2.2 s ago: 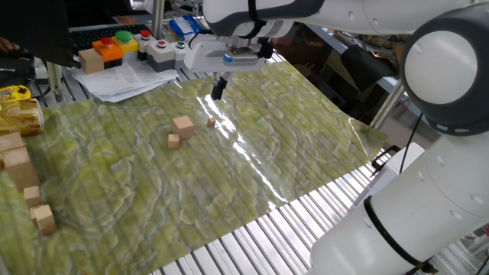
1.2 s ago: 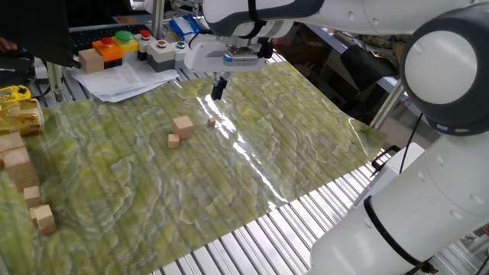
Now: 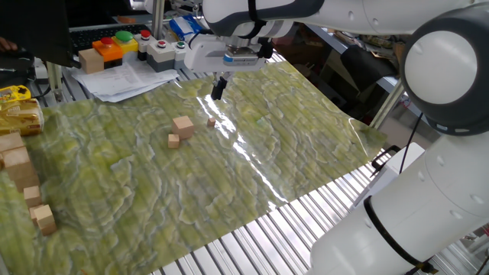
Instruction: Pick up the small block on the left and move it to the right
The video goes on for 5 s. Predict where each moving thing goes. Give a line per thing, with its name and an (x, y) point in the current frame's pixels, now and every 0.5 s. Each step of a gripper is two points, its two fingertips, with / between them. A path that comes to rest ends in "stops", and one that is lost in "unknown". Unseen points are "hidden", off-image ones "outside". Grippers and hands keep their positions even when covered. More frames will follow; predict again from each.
gripper: (216, 99)/(216, 99) (216, 99)/(216, 99) (216, 99)/(216, 99) (216, 99)/(216, 99) (216, 99)/(216, 99) (216, 99)/(216, 99) (216, 99)/(216, 99) (216, 98)/(216, 98) (214, 83)/(214, 83) (216, 66)/(216, 66) (220, 57)/(220, 57)

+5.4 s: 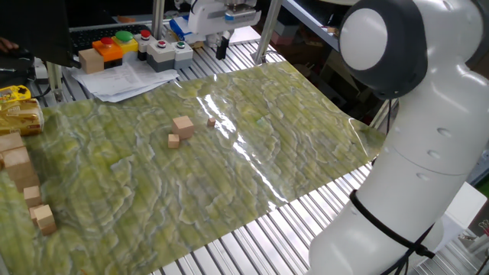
gripper: (221, 59)/(221, 59) (221, 60)/(221, 60) (221, 59)/(221, 59) (221, 59)/(221, 59) (221, 59)/(221, 59) (221, 59)/(221, 59) (232, 64)/(209, 69) (227, 73)/(205, 79) (223, 86)/(201, 93) (221, 101)/(200, 108) (222, 111)/(203, 118)

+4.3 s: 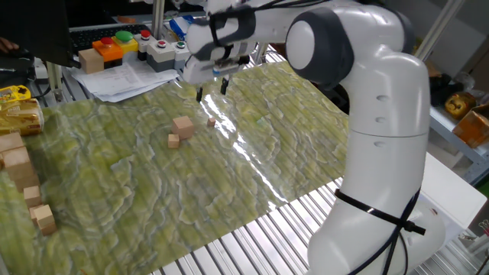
gripper: (221, 95)/(200, 101) (221, 106)/(201, 113) (224, 114)/(204, 121) stops

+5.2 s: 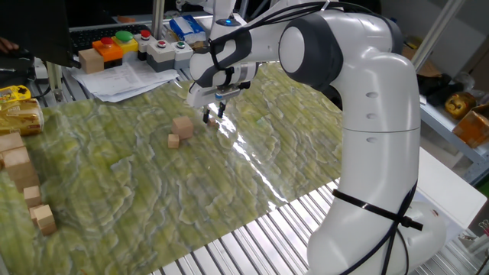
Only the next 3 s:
small wooden block: (212, 122) (212, 122) (212, 122) (215, 119) (217, 110) (208, 105) (192, 110)
gripper: (222, 117)/(202, 124) (222, 117)/(202, 124) (222, 117)/(202, 124) (215, 119)/(213, 119) (218, 108)/(215, 109) (211, 103)/(207, 104) (196, 106)/(193, 106)

